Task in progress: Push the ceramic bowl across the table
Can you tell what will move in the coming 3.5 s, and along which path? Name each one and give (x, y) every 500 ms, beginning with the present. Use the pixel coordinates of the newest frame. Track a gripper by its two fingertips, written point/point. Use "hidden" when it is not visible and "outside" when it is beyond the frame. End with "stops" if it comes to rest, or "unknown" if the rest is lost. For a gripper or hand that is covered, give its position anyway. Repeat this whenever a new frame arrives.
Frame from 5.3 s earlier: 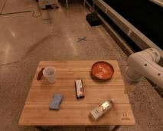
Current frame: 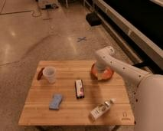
red ceramic bowl: (102, 71) (103, 71) (103, 71) (103, 71) (103, 71) (103, 71) (102, 73) (102, 75)
robot's right gripper: (98, 79)/(93, 68) (95, 78)/(91, 68) (94, 78)/(90, 68) (95, 73)/(89, 63) (101, 75)/(96, 65) (102, 76)/(96, 67) (100, 80)/(94, 70) (96, 82)/(90, 73)

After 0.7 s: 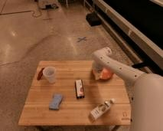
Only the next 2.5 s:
robot's right gripper: (95, 78)/(90, 68) (94, 76)/(89, 66) (97, 72)/(91, 62) (102, 76)/(96, 66) (101, 78)/(95, 68) (99, 81)/(93, 71)

